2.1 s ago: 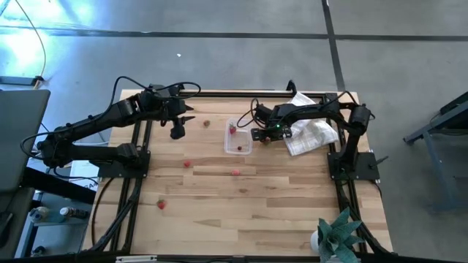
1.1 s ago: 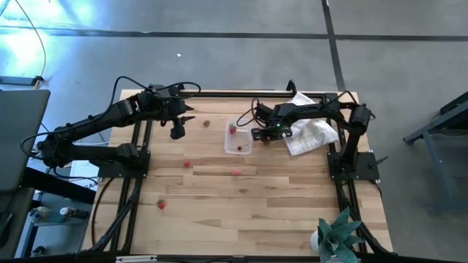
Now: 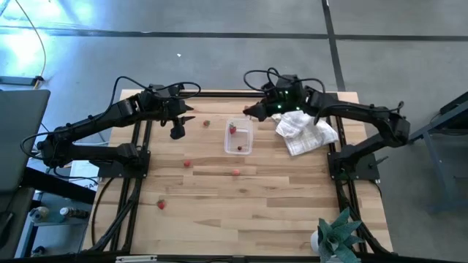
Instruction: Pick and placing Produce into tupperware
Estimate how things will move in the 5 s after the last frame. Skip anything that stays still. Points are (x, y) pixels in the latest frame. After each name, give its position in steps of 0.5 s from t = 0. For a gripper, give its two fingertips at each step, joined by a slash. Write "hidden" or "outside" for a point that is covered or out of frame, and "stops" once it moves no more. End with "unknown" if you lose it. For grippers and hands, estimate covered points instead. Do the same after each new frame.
dark red strawberry: (246, 110) hidden hidden hidden hidden hidden hidden (243, 131) stops
robot's right gripper: (244, 112)/(247, 110) (238, 125)/(242, 120) (239, 136)/(242, 132) (238, 135)/(242, 131) (238, 135)/(242, 130) (238, 134)/(243, 129) (239, 129)/(244, 124) (244, 124)/(249, 119) (258, 143)/(264, 139) (251, 175)/(258, 170) (231, 176)/(238, 172)

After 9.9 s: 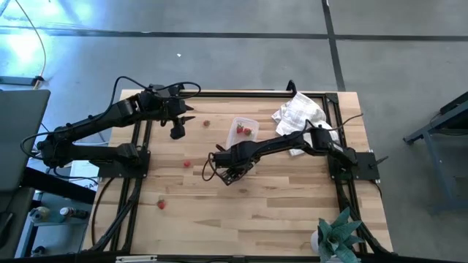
robot's right gripper: (236, 176)/(242, 172) (236, 178)/(242, 173) (237, 177)/(242, 173) (236, 171)/(242, 167) (241, 142)/(246, 139) (240, 135)/(245, 131) (240, 142)/(245, 138) stops

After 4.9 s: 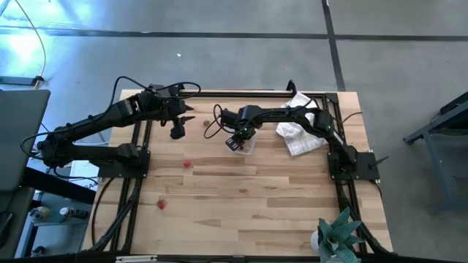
robot's right gripper: (240, 143)/(244, 139) (240, 143)/(246, 137) (235, 142)/(241, 136) (234, 148)/(239, 141) (238, 158)/(242, 150) (241, 158)/(245, 150) (241, 152)/(245, 144) (265, 127)/(268, 121) (288, 122)/(291, 118) (285, 141)/(286, 136) (281, 137)/(283, 133)

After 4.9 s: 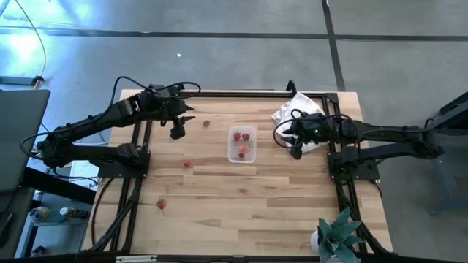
robot's left gripper: (194, 110)/(195, 116) (194, 110)/(195, 116) (194, 109)/(195, 116) (198, 102)/(199, 109) (198, 101)/(200, 108) (180, 73)/(184, 80) (187, 99)/(187, 105) (204, 113)/(201, 118) (207, 112)/(203, 117) (206, 116)/(202, 120) (208, 116)/(204, 120)

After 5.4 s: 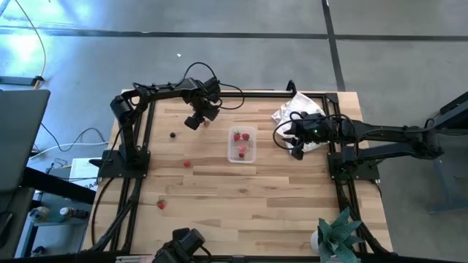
small strawberry: (206, 123) (206, 126) (208, 138) (209, 138) (209, 138) hidden hidden hidden hidden hidden hidden
robot's left gripper: (208, 117)/(205, 122) (206, 119)/(203, 124) (206, 124)/(202, 128) (204, 130)/(202, 134) (207, 129)/(207, 133) (211, 126)/(210, 131) (212, 132)/(212, 138) (209, 129)/(210, 134) (211, 131)/(211, 137) (209, 133)/(210, 138) (209, 137)/(210, 142)

